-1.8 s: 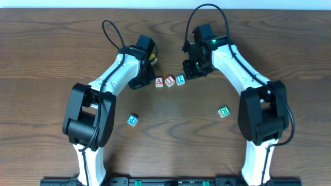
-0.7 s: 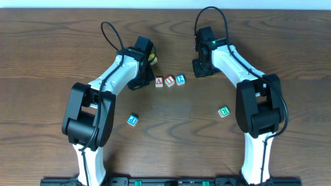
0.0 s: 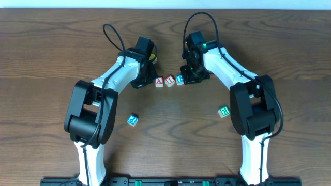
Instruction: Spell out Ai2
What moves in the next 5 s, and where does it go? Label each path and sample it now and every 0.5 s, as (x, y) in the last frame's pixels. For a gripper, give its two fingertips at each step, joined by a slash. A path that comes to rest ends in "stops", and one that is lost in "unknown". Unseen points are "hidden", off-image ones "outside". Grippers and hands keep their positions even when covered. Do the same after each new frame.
robot's left gripper: (148, 81)/(148, 81) (151, 81)/(152, 81) (152, 81)/(152, 81) (154, 81)/(154, 81) (155, 80)/(156, 80) (156, 80)/(157, 80) (156, 79)/(157, 79) (156, 79)/(157, 79) (147, 79)/(147, 79) (127, 67)/(128, 67) (107, 116)/(108, 116)
robot's right gripper: (189, 82)/(189, 82) (185, 83)/(185, 83) (183, 83)/(183, 83) (183, 83)/(183, 83) (182, 83)/(182, 83) (182, 83)/(182, 83) (182, 85)/(182, 85) (183, 85)/(183, 85) (187, 72)/(187, 72) (207, 53)/(207, 53) (237, 108)/(237, 108)

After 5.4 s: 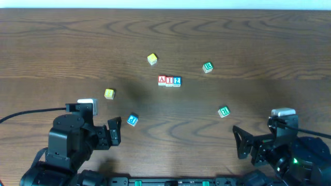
robot's left gripper: (91, 118)/(120, 118) (91, 120)/(119, 120) (78, 124)/(107, 123) (89, 124)/(114, 125) stops
robot's right gripper: (235, 128)/(267, 123) (234, 128)/(266, 123) (234, 128)/(266, 123) (234, 128)/(266, 123) (234, 128)/(266, 123) (234, 128)/(266, 123) (238, 115)/(269, 115) (227, 133)/(253, 132) stops

